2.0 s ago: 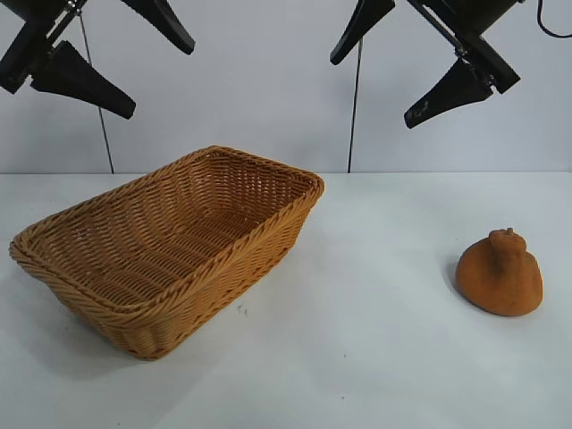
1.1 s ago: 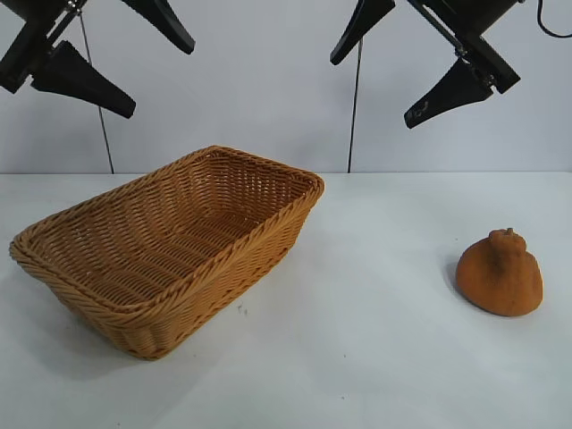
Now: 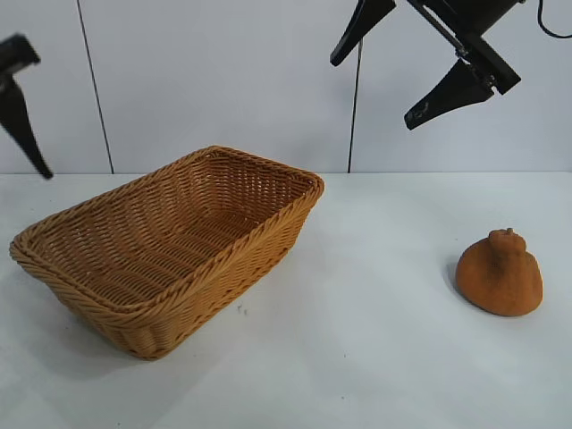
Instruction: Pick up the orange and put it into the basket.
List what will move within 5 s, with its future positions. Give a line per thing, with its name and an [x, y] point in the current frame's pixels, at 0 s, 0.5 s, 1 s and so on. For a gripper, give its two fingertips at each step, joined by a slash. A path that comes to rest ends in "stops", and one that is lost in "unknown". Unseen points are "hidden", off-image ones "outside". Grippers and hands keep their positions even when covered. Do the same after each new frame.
woven wicker basket: [167, 249] [167, 249] [173, 248] [199, 239] [246, 207] [270, 243] [271, 263] stops
left gripper: [0, 232]/[49, 177] [1, 282]/[74, 225] [36, 334]/[95, 283] [69, 281]/[89, 267] [107, 209]/[129, 207] [130, 235]/[154, 235] [107, 206]/[179, 192] [68, 106]/[149, 94] [13, 106]/[69, 92] outside outside

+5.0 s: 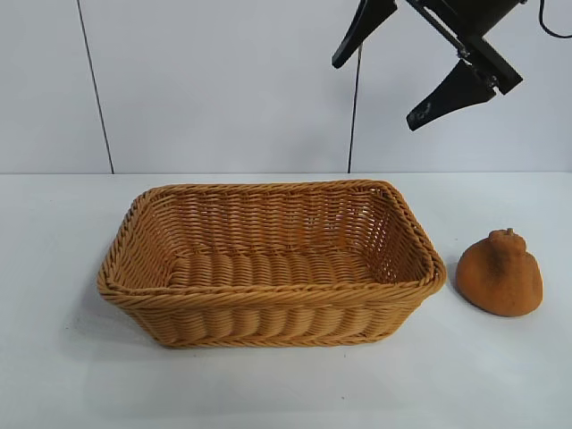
orange with knobbed top: [499, 273] [499, 273] [499, 273] [499, 273] [505, 271] [511, 133] [393, 105] [275, 171] [263, 262] [268, 266] [268, 266]
right gripper: [336, 65]/[410, 127] [381, 55]/[464, 91] [495, 85]/[564, 103] [490, 231]/[570, 237] [507, 267]/[544, 260] [509, 130]/[543, 120] [390, 104]/[422, 89] [273, 172]/[301, 155] [243, 246]/[286, 234] [244, 191]/[320, 191] [331, 124]/[404, 121]

